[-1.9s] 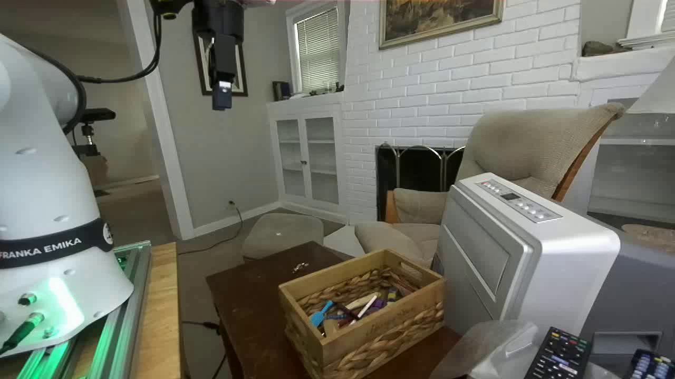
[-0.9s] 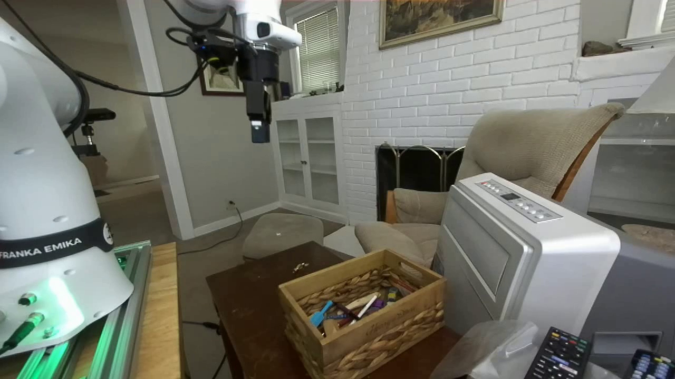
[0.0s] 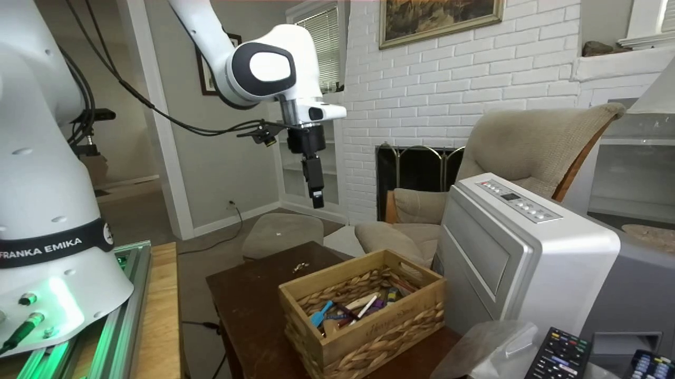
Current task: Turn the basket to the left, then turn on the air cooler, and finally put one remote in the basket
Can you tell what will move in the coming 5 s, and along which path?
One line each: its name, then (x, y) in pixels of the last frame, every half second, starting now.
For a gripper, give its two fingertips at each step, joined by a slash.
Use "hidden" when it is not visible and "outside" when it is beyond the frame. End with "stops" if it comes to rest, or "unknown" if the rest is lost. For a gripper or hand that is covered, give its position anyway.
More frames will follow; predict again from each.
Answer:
woven wooden basket: (363, 314) (363, 314) (363, 314) (363, 314) (363, 314) (363, 314) (364, 312) (366, 309) (368, 306) (367, 303) (374, 296)
gripper: (320, 207)/(315, 197) (326, 205)/(318, 197) (344, 222)/(327, 216) (349, 255)/(330, 245) (355, 267)/(335, 256) (349, 275)/(332, 266) (346, 276)/(335, 270) (345, 276)/(338, 272) (347, 272)/(344, 270) (337, 271)/(333, 270) (338, 270)/(332, 271)

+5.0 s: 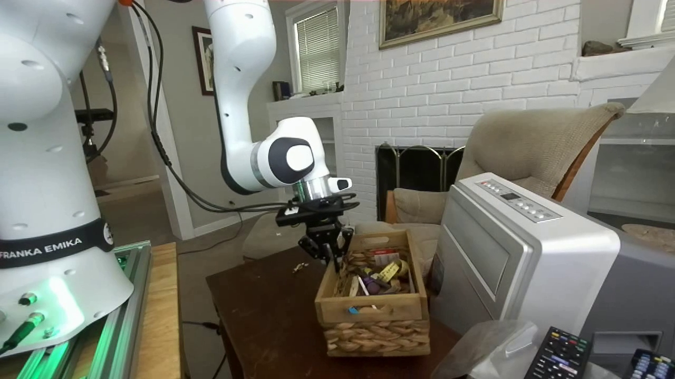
woven wooden basket: (374, 296) (364, 291) (351, 288) (348, 288) (352, 290) stops
gripper: (338, 270)/(332, 271) (322, 273)/(317, 275) (311, 278)/(306, 281) (310, 281)/(306, 284) (312, 281)/(307, 284) (321, 277)/(309, 283) (335, 257)/(307, 270) (342, 232)/(306, 243) (353, 200)/(322, 204) (385, 170)/(365, 171) (406, 160)/(403, 160)

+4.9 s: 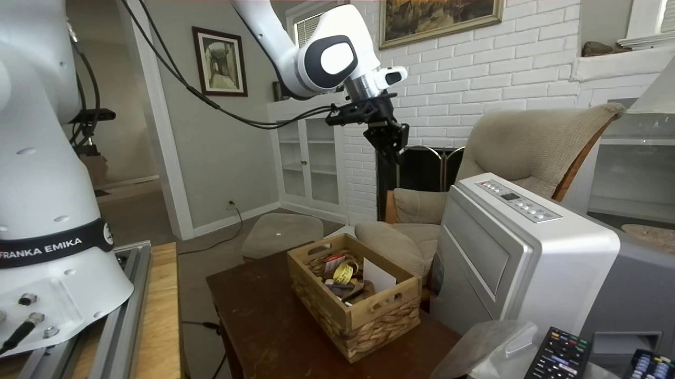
gripper: (401, 163)/(394, 162) (422, 157)/(422, 157) (434, 158)/(434, 158) (435, 159)/(435, 159) (444, 165)/(444, 165) (452, 170)/(452, 170) (464, 172)/(464, 172) (470, 176)/(470, 176) (478, 177)/(478, 177) (485, 178)/(485, 178) (486, 179)/(486, 179)

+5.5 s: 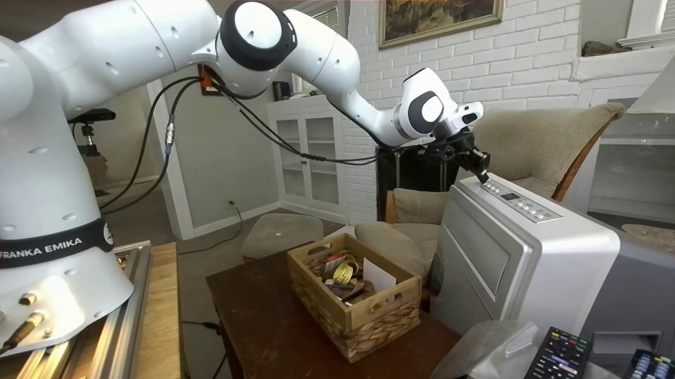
gripper: (485, 180)/(484, 180) (485, 180)/(484, 180) (485, 179)/(485, 179) (488, 162)/(488, 162) (476, 166)/(475, 166) (460, 186)/(460, 186) (448, 209)/(445, 209) (468, 225)/(445, 225) (498, 233)/(459, 233) (510, 259)/(473, 254) (507, 292)/(477, 275)

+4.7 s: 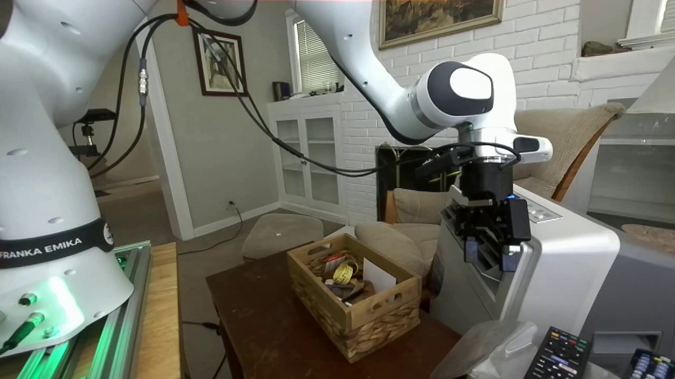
gripper: (508, 271)/(473, 263) (526, 305)/(493, 281) (563, 336)/(518, 300) (592, 335)/(534, 300) (602, 336)/(534, 305) (598, 350)/(530, 318) (577, 323)/(515, 299) (578, 339)/(513, 311) (580, 350)/(511, 319) (584, 360)/(513, 328) (606, 373)/(527, 336)

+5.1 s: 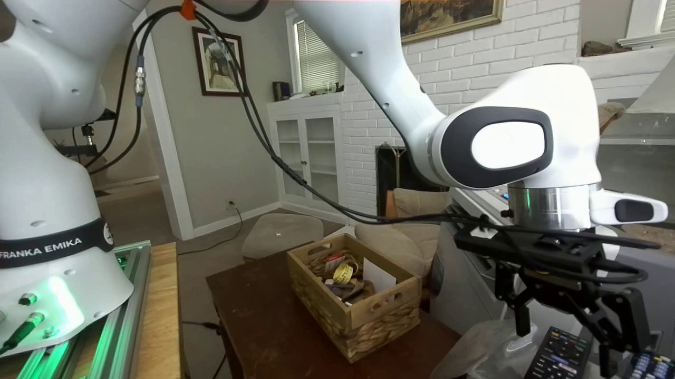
black remote control: (558, 359) (558, 359) (556, 358) (556, 331) (519, 305) (481, 280) (449, 261) (425, 254) (401, 247) (396, 248) (381, 254)
gripper: (607, 374)/(527, 337) (592, 377)/(537, 351) (590, 376)/(546, 354) (591, 338)/(549, 321) (549, 290)/(513, 280) (498, 276)/(468, 265) (466, 266)/(439, 257) (434, 251)/(410, 247) (413, 247)/(391, 246) (406, 246)/(385, 249) (388, 251)/(369, 255)

